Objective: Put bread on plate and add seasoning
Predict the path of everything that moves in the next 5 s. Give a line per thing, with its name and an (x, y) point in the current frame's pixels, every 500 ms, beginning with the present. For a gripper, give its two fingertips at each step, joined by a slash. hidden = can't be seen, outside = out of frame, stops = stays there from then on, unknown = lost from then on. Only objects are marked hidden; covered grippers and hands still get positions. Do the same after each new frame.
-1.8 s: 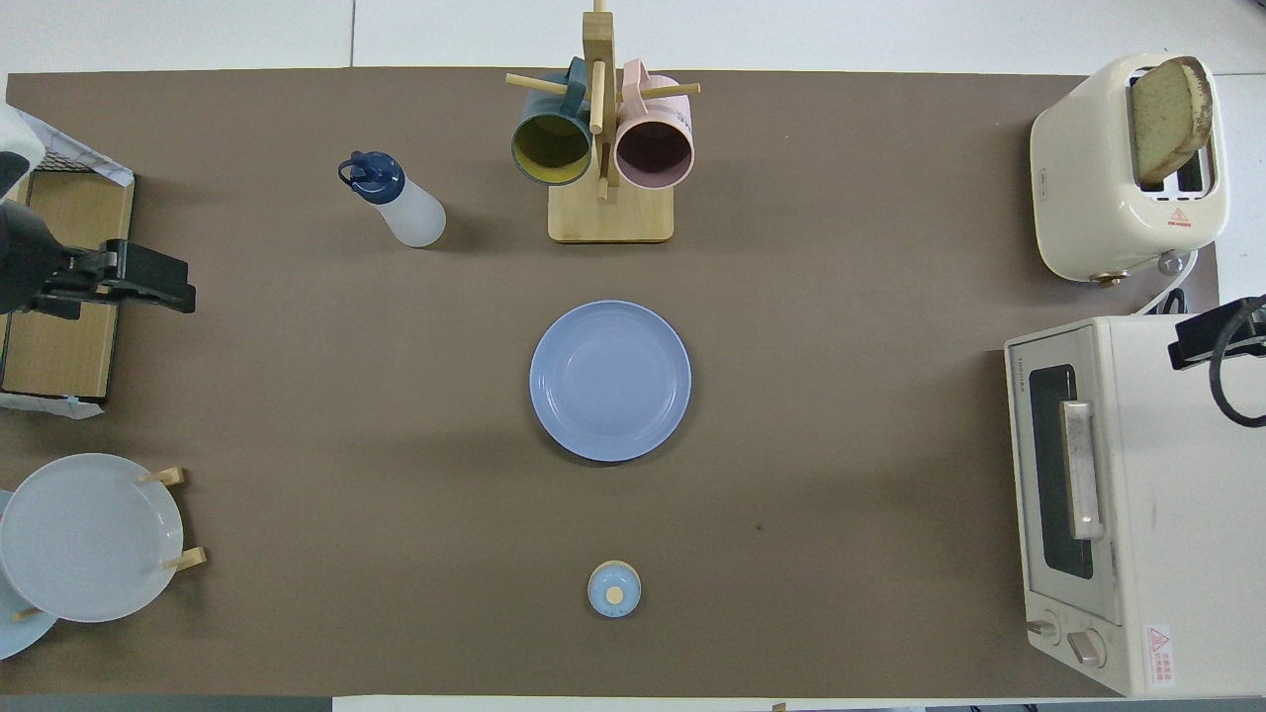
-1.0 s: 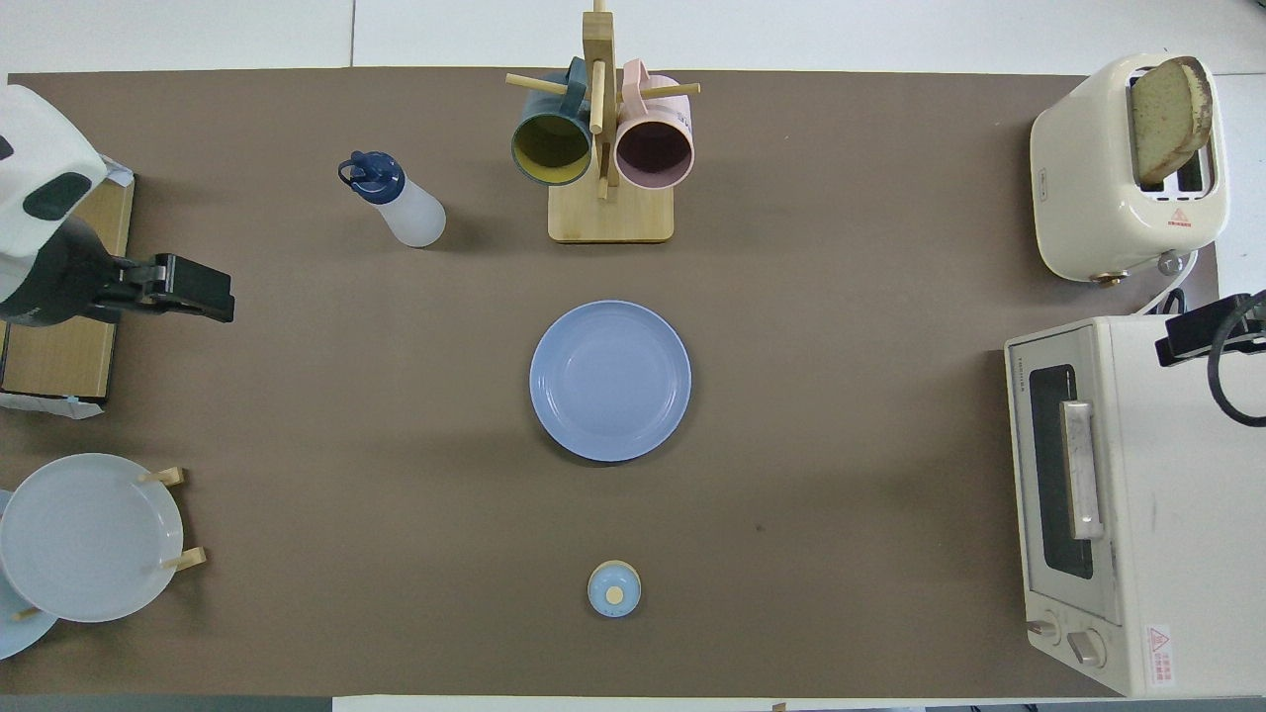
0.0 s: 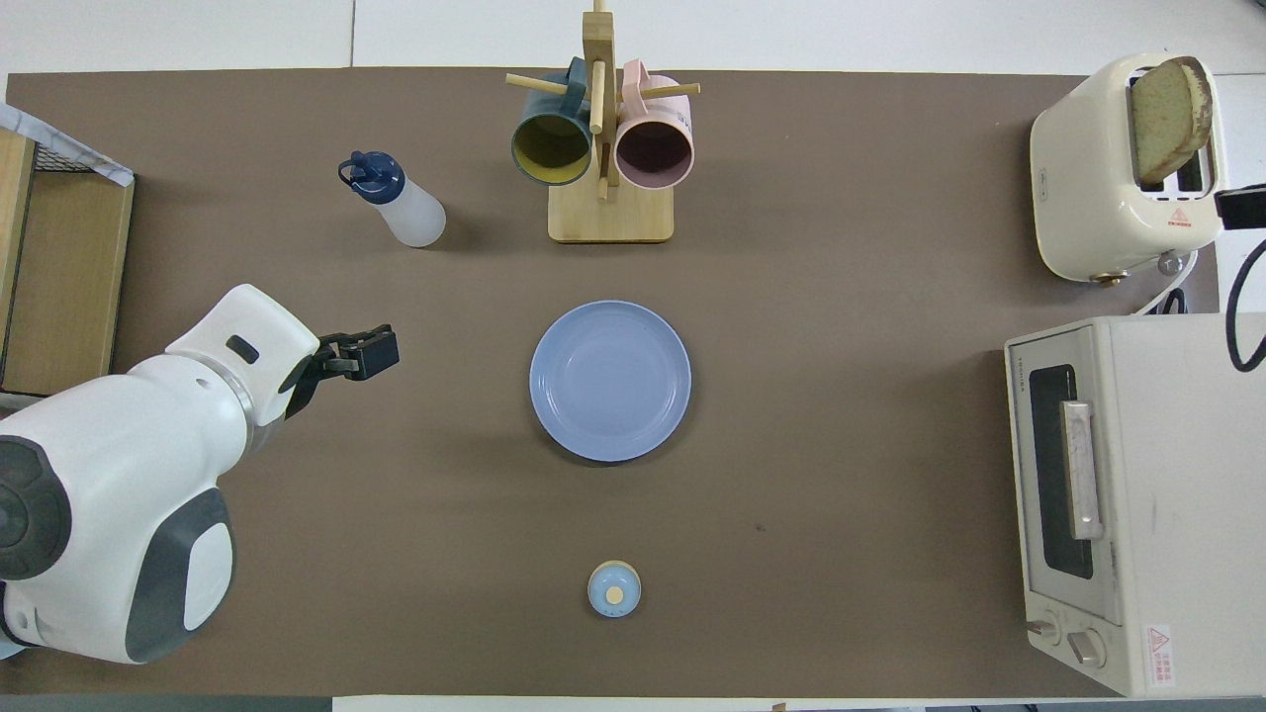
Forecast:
slice of bread: (1169, 123) (1169, 123) (1169, 123) (1169, 123) (1170, 122) (1179, 116) (1186, 113) (1083, 153) (873, 255) (700, 347) (600, 364)
robot's left gripper: (381, 330)/(297, 334) (401, 327)/(324, 330) (429, 319)/(358, 321) (435, 284)/(366, 288) (437, 271)/(368, 276) (436, 242)/(367, 248) (426, 223)/(358, 229) (436, 212)/(367, 217) (432, 197)/(363, 205) (429, 192)/(360, 202) (428, 184)/(360, 195)
robot's right gripper: outside/(1226, 200) outside/(1218, 167) (1263, 117)/(1172, 140) (1257, 112)/(1178, 130) (1226, 119)/(1177, 131) (1213, 114)/(1204, 116) (1247, 95)/(1239, 98) (1154, 130)/(1145, 134) (880, 248)/(873, 249) (731, 345)/(725, 344) (618, 366)/(612, 365)

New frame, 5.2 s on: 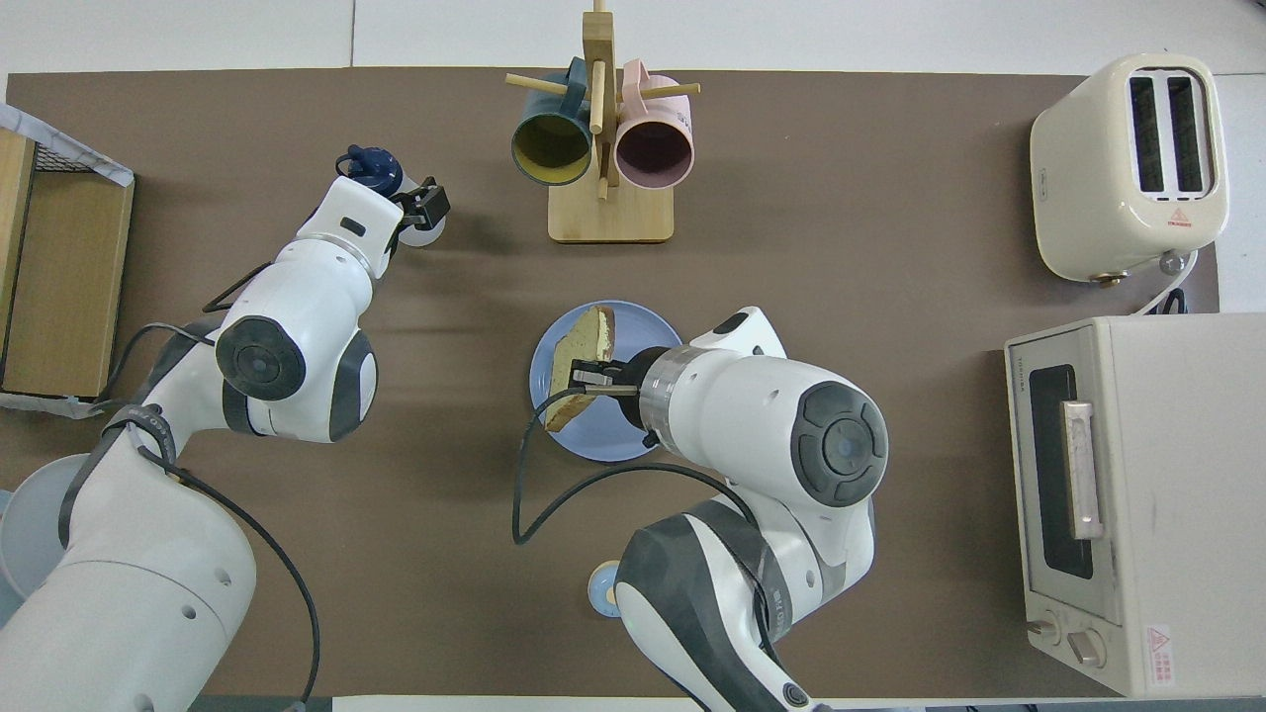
slice of bread: (582, 366) (590, 373) (602, 369) (633, 346) (640, 350) (644, 357) stops
squeeze bottle with blue cap: (398, 198) (396, 196) (398, 196) (400, 195) (395, 186) (379, 174) (360, 169) (341, 179) (350, 251) (375, 356) (399, 475)
robot's left gripper: (427, 180)/(360, 192) (425, 176)/(358, 189) (425, 175)/(358, 187) (427, 176)/(371, 185) (417, 175)/(384, 181) (393, 165)/(363, 170) (378, 153)/(346, 159) (359, 164)/(323, 166) (370, 229)/(331, 223) (402, 367)/(364, 347) (422, 484)/(394, 447)
robot's right gripper: (600, 370)/(595, 369) (607, 382)/(601, 381) (628, 378)/(623, 378) (663, 353)/(658, 352) (672, 360)/(667, 358) (678, 374)/(672, 372) (698, 384)/(656, 369) (716, 377)/(649, 354) (731, 330)/(657, 303) (765, 301)/(693, 267) (724, 296)/(663, 256)

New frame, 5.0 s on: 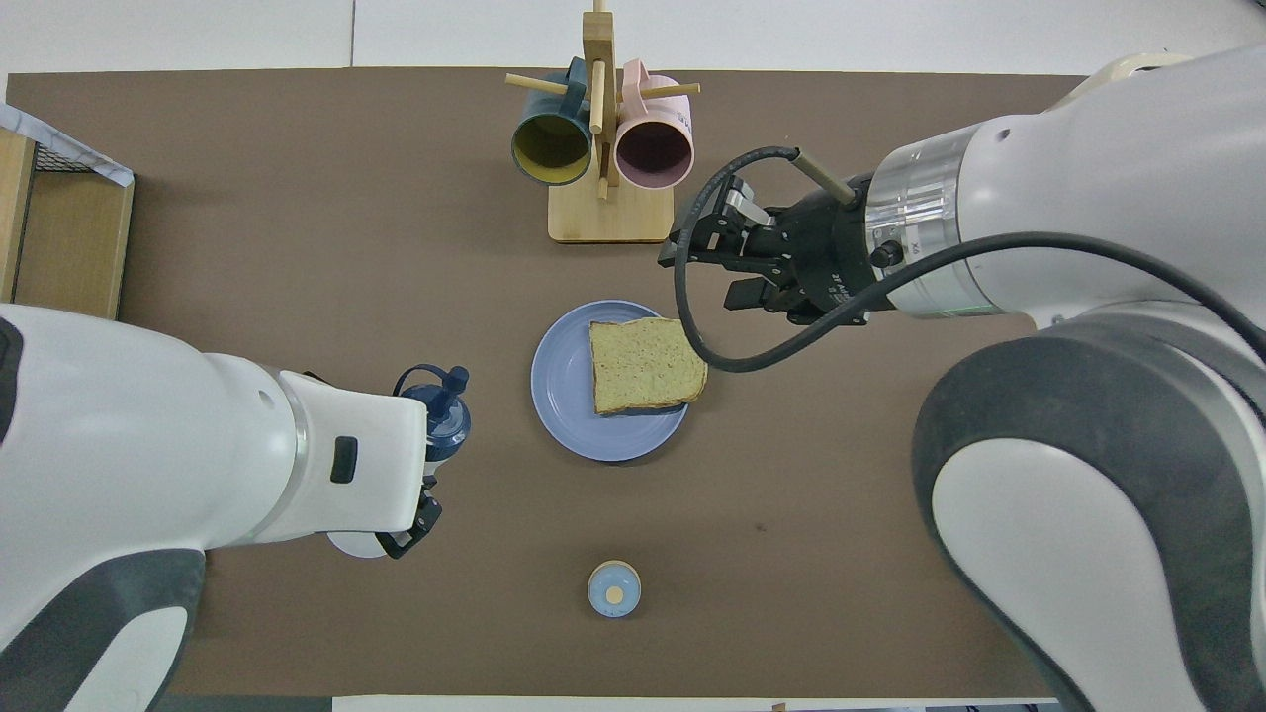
squeeze bottle with blue cap: (398, 475) (422, 495) (427, 501) (428, 504) stops
robot's left gripper: (422, 483)/(394, 446) (432, 513)/(412, 471) (439, 520)/(423, 481) (436, 526)/(423, 486) (436, 528)/(422, 487) (437, 529)/(424, 488) (436, 530)/(423, 489) (438, 531)/(425, 490) stops
robot's right gripper: (727, 295)/(665, 255) (622, 360)/(563, 325) (570, 419)/(518, 398) (544, 433)/(491, 418) (531, 434)/(487, 422) (521, 433)/(501, 428) (515, 429)/(513, 429) (546, 442)/(482, 422) (519, 435)/(512, 433) (521, 430)/(517, 429) (553, 393)/(548, 391)

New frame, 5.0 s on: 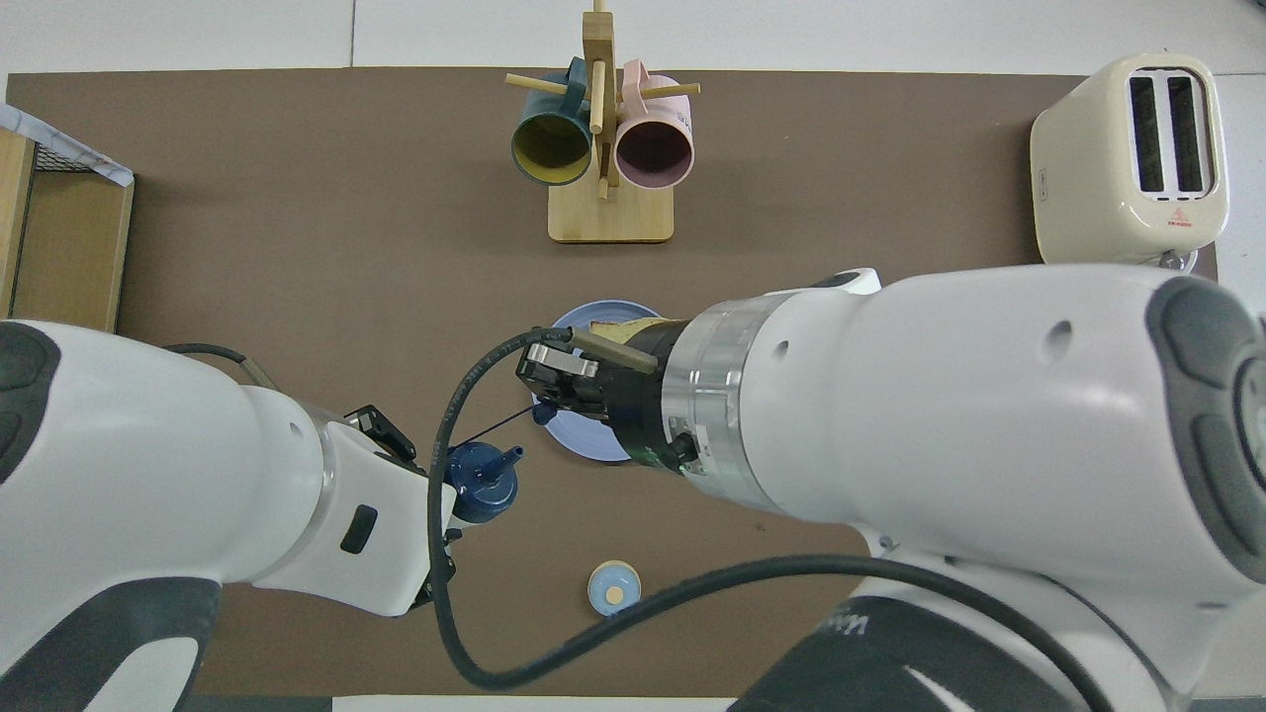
squeeze bottle with blue cap: (433, 510) (433, 510) (437, 503) (446, 489) (497, 407) hidden hidden (520, 402) (512, 393) (480, 360) (449, 331)
robot's left gripper: (446, 533)/(433, 493) (446, 533)/(432, 494) (446, 531)/(431, 494) (449, 510)/(434, 476) (475, 433)/(459, 403) (505, 401)/(492, 372) (522, 424)/(512, 396) (523, 426)/(516, 398) (502, 407)/(496, 379) (450, 362)/(445, 333) (421, 334)/(415, 305)
robot's right gripper: (555, 391)/(550, 389) (587, 391)/(537, 369) (776, 321)/(680, 286) (1032, 294)/(933, 285) (1229, 310)/(1109, 304) (1248, 333)/(1131, 335) (1258, 351)/(1140, 351) (1251, 336)/(1135, 336) stops

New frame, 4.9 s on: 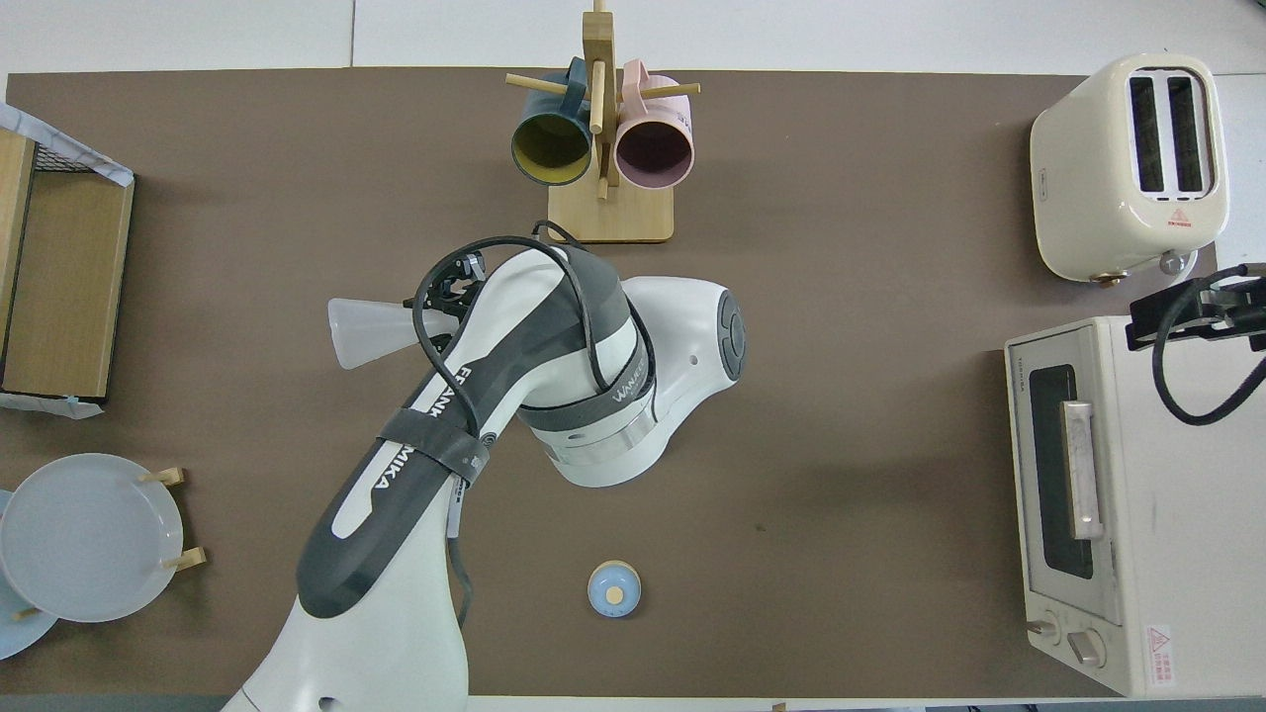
squeeze bottle with blue cap: (435, 322) (514, 370) (545, 408) (441, 326) (457, 330) (553, 408) (516, 384) (405, 312) hidden hidden (249, 182)
robot's left gripper: (416, 332)/(409, 303) (493, 382)/(490, 353) (521, 416)/(520, 387) (426, 336)/(420, 308) (439, 338)/(433, 309) (528, 415)/(526, 387) (495, 394)/(491, 366) (408, 323)/(396, 297) (366, 279)/(346, 255) (319, 236)/(286, 219) (280, 183)/(243, 175)

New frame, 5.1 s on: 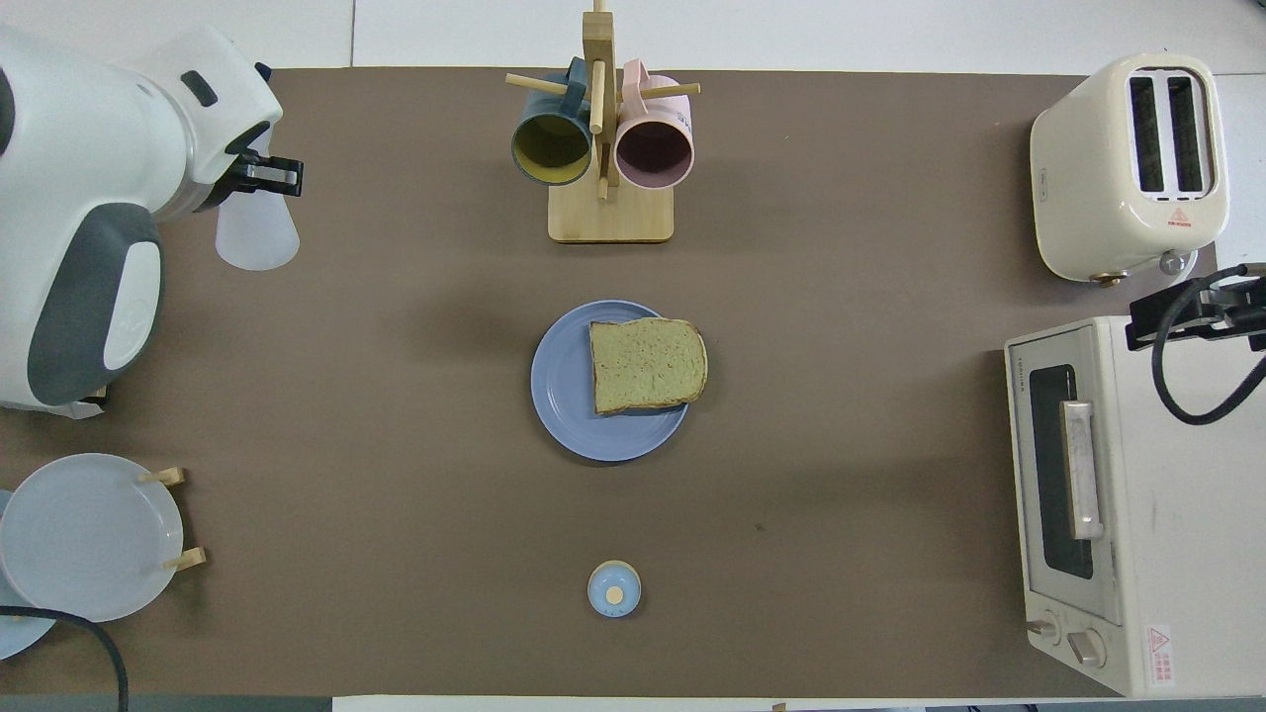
squeeze bottle with blue cap: (249, 182) (270, 176) (295, 191) (335, 208) (370, 222) (378, 238) (384, 243) (388, 252) stops
robot's left gripper: (268, 172)/(230, 166) (284, 165)/(250, 166) (315, 182)/(285, 185) (360, 192)/(334, 194) (381, 209)/(355, 209) (389, 225)/(363, 224) (394, 234)/(369, 233) (405, 239)/(361, 236) (416, 252)/(347, 247) (413, 271)/(344, 267) (400, 305)/(330, 301)

